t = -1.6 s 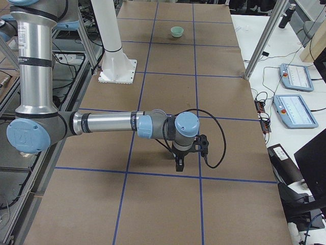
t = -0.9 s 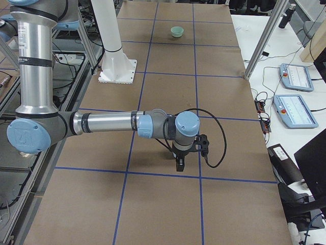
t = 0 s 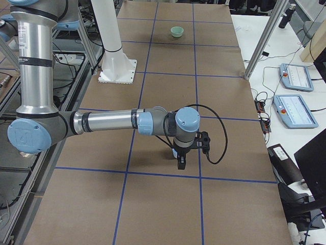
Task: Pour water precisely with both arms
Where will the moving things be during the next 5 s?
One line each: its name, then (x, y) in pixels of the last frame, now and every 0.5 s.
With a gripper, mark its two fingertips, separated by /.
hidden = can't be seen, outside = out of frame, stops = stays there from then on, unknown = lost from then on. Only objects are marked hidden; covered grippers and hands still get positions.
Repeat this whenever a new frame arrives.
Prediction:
pale green bowl: (177, 32) (177, 32) (177, 32) (177, 32) (177, 32) (177, 32) (177, 32) (177, 32) (177, 32) (180, 33) (184, 46)
robot's left gripper: outside (181, 6)/(182, 10) (178, 17)/(178, 21) (178, 21)/(178, 25) (180, 24)/(180, 28) (179, 25)/(179, 29) (179, 27)/(178, 29) (178, 29)/(178, 30) (178, 29)/(178, 29) (181, 29)/(181, 29) (184, 38)/(184, 38)

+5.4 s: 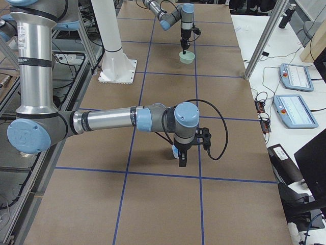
pale green bowl: (187, 57) (187, 62) (187, 67) (186, 72) stops
robot's left gripper: (185, 54)/(185, 54) (185, 66)/(185, 66) (185, 67)/(185, 67) (184, 64)/(187, 67) (185, 56)/(190, 60) (184, 51)/(188, 55) (183, 49)/(188, 53) stops
robot's right gripper: (181, 145)/(182, 163) (181, 145)/(181, 163) (181, 145)/(182, 163) (181, 143)/(182, 161) (180, 129)/(178, 145) (175, 128)/(168, 140) (171, 131)/(163, 141) (173, 137)/(164, 146) (171, 136)/(163, 145) (175, 136)/(167, 145) (179, 139)/(171, 147)

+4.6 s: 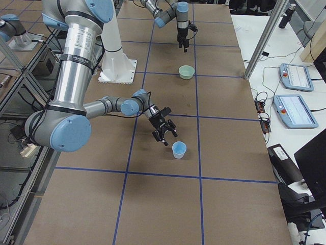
robot's right gripper: (176, 137)/(168, 145) (180, 140)/(171, 148) (181, 142)/(172, 150) (180, 145)/(171, 153) (180, 147)/(171, 155) (180, 148)/(171, 156) (180, 149)/(171, 157) (183, 151)/(174, 158) (185, 152)/(175, 160) stops

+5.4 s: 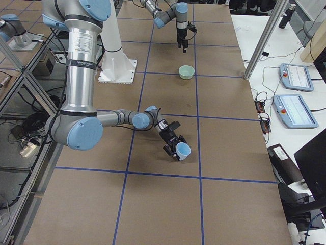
light blue cup: (182, 151) (192, 137) (201, 123) (202, 104) (198, 82) (191, 76) (184, 70) (176, 64) (178, 65) (181, 67) (181, 68)
robot's left gripper: (181, 48)/(186, 52) (181, 48)/(186, 52) (183, 44)/(187, 48) (184, 33)/(186, 39) (185, 29)/(186, 35) stops
robot's right gripper: (187, 154)/(180, 159) (195, 146)/(188, 152) (205, 128)/(201, 134) (207, 107)/(205, 113) (200, 85)/(200, 91) (188, 69)/(189, 76) (179, 66)/(181, 72) (175, 64)/(178, 70) (179, 67)/(183, 72) stops

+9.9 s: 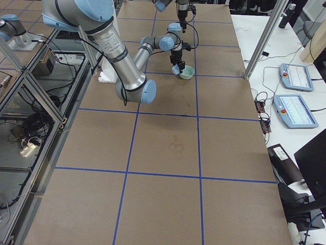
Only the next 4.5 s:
light blue cup: (177, 68) (179, 67) (181, 66) (184, 72) (186, 86) (187, 111) (187, 124) (185, 129) (182, 129) (179, 129)
robot's right gripper: (175, 70)/(181, 73) (175, 68)/(181, 72) (178, 66)/(184, 70) (181, 67)/(186, 73) (182, 83)/(186, 90) (186, 110)/(187, 118) (190, 128)/(188, 138) (187, 128)/(185, 137) (184, 128)/(181, 137) (181, 129)/(178, 137)

